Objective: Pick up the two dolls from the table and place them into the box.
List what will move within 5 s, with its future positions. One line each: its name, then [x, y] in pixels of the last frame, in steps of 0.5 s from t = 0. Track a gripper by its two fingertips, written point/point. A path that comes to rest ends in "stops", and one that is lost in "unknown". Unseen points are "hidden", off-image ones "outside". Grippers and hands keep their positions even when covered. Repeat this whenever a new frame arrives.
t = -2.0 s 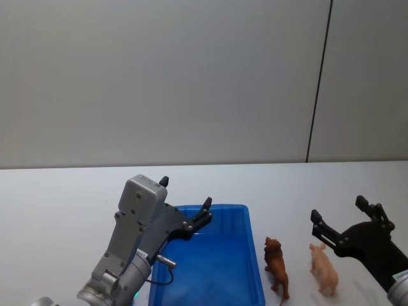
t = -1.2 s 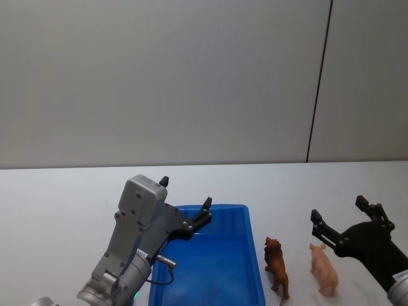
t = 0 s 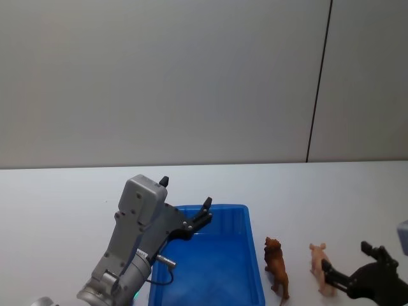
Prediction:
pink toy pig: [324, 270] [324, 270] [321, 262] [317, 254] [299, 228] [261, 220] [216, 254] [188, 288] stops
robot's right gripper: [324, 264]/[362, 246] [311, 280]/[346, 265] [307, 282]/[334, 273] [313, 271]/[327, 266] [298, 239]/[312, 232] [259, 230]/[272, 221] [221, 249]/[240, 235] [223, 249]/[255, 227] [259, 250]/[293, 231] [274, 270]/[308, 252] [271, 283]/[302, 268]

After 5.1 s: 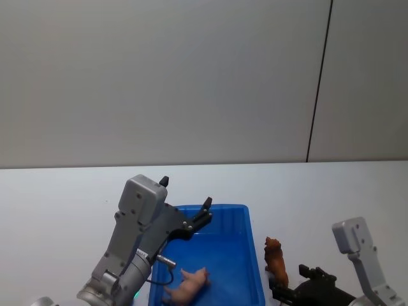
brown toy lion: [276, 266] [279, 264] [277, 232] [264, 230] [245, 248] [226, 267] [222, 270] stops
robot's left gripper: [165, 178]/[207, 198] [165, 178]/[207, 198] [165, 178]/[207, 198] [165, 178]/[207, 198] [165, 178]/[207, 198] [165, 178]/[207, 198] [165, 178]/[207, 198] [147, 186]/[189, 206] [108, 222]/[152, 240] [91, 254]/[134, 271] [91, 269]/[133, 285]
robot's right gripper: [271, 283]/[299, 270] [278, 275]/[292, 269] [284, 244]/[293, 240] [259, 213]/[268, 208] [224, 224]/[239, 216] [224, 233]/[254, 216] [259, 236]/[291, 217] [272, 237]/[305, 218] [276, 237]/[309, 219] stops

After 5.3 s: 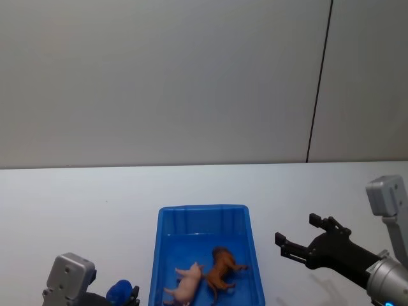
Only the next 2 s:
round blue toy: [120, 295] [120, 294] [117, 291] [123, 273] [140, 233]
robot's left gripper: [93, 271]/[134, 287] [95, 276]/[134, 292] [104, 280]/[131, 293] [109, 267]/[127, 275] [124, 221]/[138, 229]

